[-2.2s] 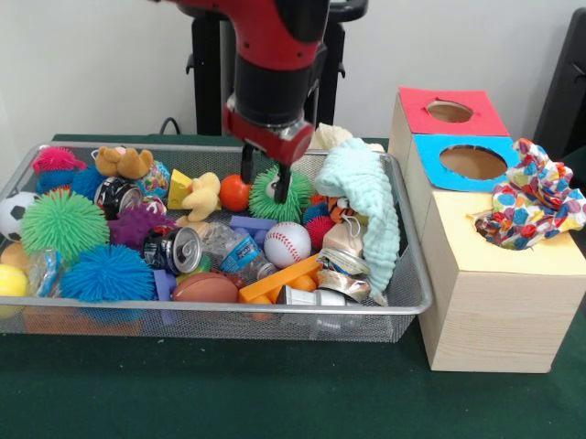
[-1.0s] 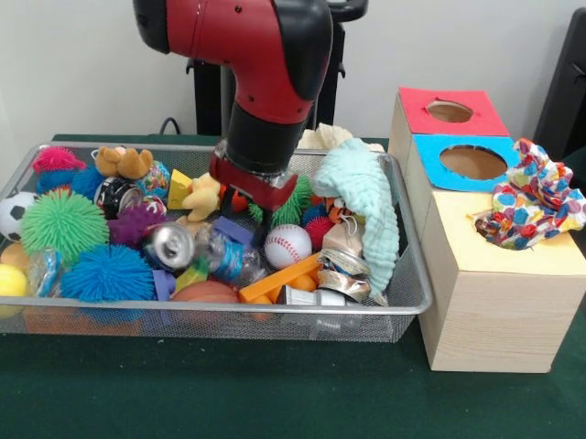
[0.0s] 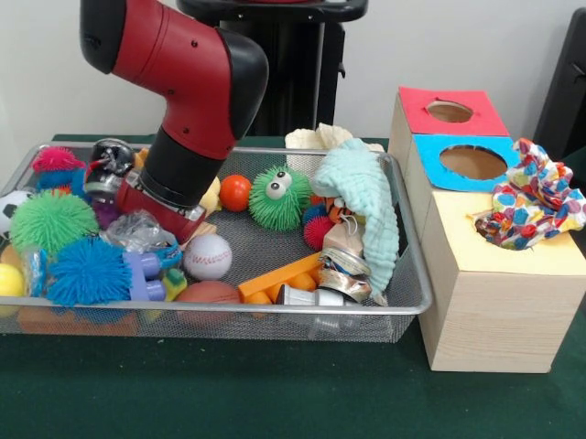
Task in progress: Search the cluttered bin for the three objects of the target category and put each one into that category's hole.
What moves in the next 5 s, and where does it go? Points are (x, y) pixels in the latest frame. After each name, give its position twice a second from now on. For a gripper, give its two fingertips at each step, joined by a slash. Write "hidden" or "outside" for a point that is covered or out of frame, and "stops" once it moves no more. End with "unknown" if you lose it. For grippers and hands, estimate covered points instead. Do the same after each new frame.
white baseball: (208, 257) (205, 257) (205, 255) (216, 235) (220, 234) (240, 224) (269, 201) (260, 197) (250, 189) (257, 224) (266, 257)
crushed clear plastic bottle: (143, 241) (141, 241) (131, 243) (133, 243) (143, 244) (148, 247) stops
crushed black soda can: (104, 183) (101, 187) (92, 186) (79, 178) (58, 179) stops
red-orange ball: (235, 193) (235, 193) (235, 193) (235, 193) (235, 193) (235, 193) (225, 186) (207, 172) (197, 165) (253, 192) (233, 193)
gripper: (140, 275)/(112, 259) (138, 276)/(110, 260) (135, 277)/(111, 262) (156, 285)/(135, 270) (176, 283)/(157, 267) (237, 252)/(217, 238) (265, 228)/(244, 215) (222, 216)/(203, 201) (220, 179)/(201, 164) (229, 146)/(209, 131) (225, 174)/(205, 158)

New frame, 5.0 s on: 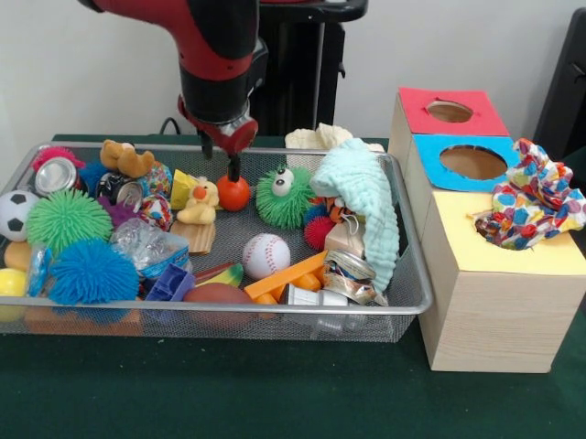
crumpled polka-dot paper: (155, 213) (155, 213) (155, 213) (155, 213) (153, 212) (143, 207) (147, 209) (150, 209) (150, 210) (159, 216) (160, 209)
yellow plush duck: (199, 201) (198, 201) (198, 201) (198, 201) (192, 211) (176, 209) (189, 215) (192, 213) (193, 212) (197, 213) (201, 212)
gripper: (225, 174)/(205, 158) (211, 198)/(192, 182) (205, 197)/(186, 180) (204, 201)/(184, 184) (198, 216)/(178, 200) (176, 211)/(157, 195) (146, 200)/(127, 183) (152, 202)/(134, 185) (158, 214)/(141, 199) (157, 210)/(157, 210) (160, 199)/(160, 199)

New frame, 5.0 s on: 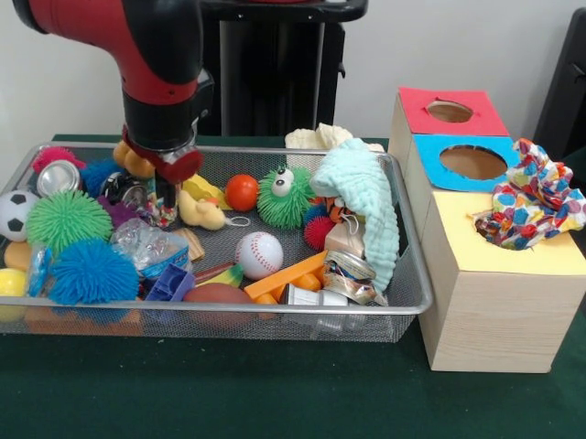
crumpled polka-dot paper: (160, 209) (170, 164) (184, 147) (242, 156) (326, 162) (370, 181) (382, 209) (407, 214) (440, 207) (468, 219) (489, 229)
gripper: (160, 199)/(160, 199) (172, 141)/(172, 141) (184, 137)/(184, 137) (240, 148)/(240, 148) (327, 149)/(327, 149) (379, 159)/(379, 159) (376, 201)/(376, 201) (424, 199)/(424, 199) (452, 194)/(452, 194) (489, 228)/(489, 228) (510, 229)/(510, 229)

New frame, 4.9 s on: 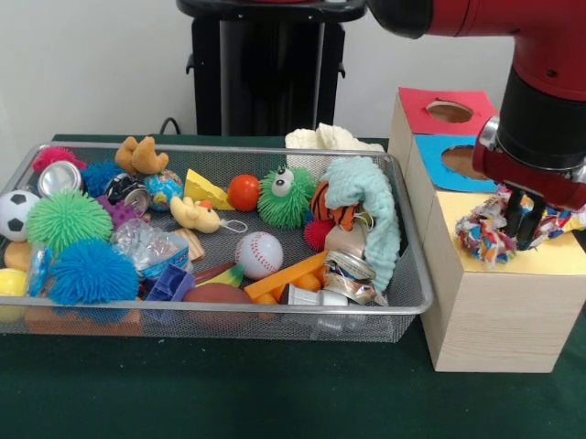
crumpled polka-dot paper: (487, 231) (494, 221) stops
gripper: (509, 232)/(509, 232) (503, 188)/(503, 188) (494, 175)/(494, 175) (491, 171)/(491, 171) (479, 109)/(479, 109) (466, 98)/(466, 98) (413, 168)/(413, 168) (397, 185)/(397, 185) (481, 143)/(481, 143) (486, 185)/(486, 185) (457, 211)/(457, 211)

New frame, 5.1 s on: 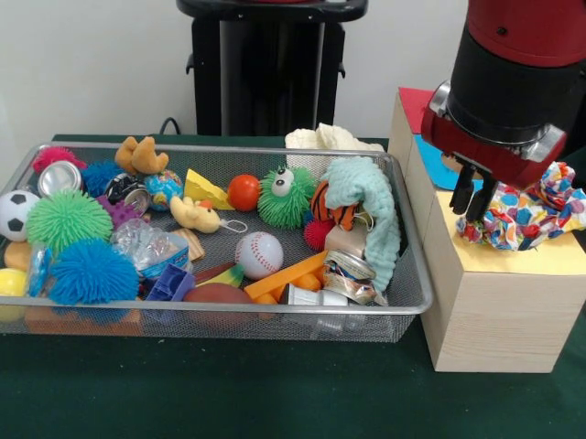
gripper: (458, 214)/(458, 214) (469, 224)/(469, 224) (474, 225)/(474, 225) (477, 226)/(477, 226) (474, 251)/(474, 251) (459, 263)/(459, 263) (459, 252)/(459, 252) (474, 262)/(437, 242) (471, 260)/(434, 240) (471, 244)/(436, 225) (495, 243)/(457, 224)

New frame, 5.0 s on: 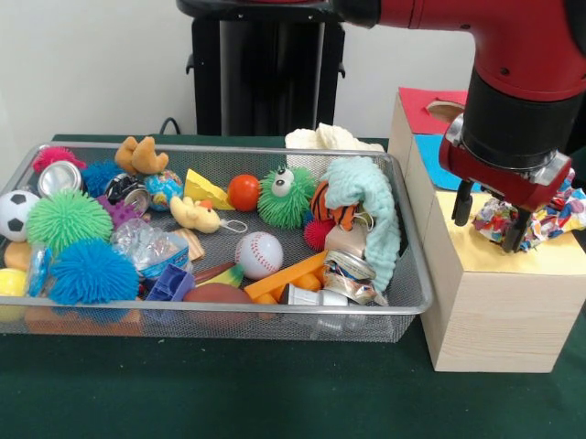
crumpled polka-dot paper: (504, 220) (506, 221) (506, 221) (507, 221) (508, 221) (508, 221) (508, 221) (513, 220) (519, 222) (516, 230) hidden
gripper: (495, 243)/(457, 224) (497, 247)/(461, 229) (498, 247)/(461, 229) (499, 247)/(463, 229) (504, 248)/(467, 230) (506, 248)/(469, 231) (506, 248)/(469, 231) (487, 238)/(487, 237) (494, 243)/(494, 243) (481, 254)/(481, 254) (476, 273)/(476, 273)

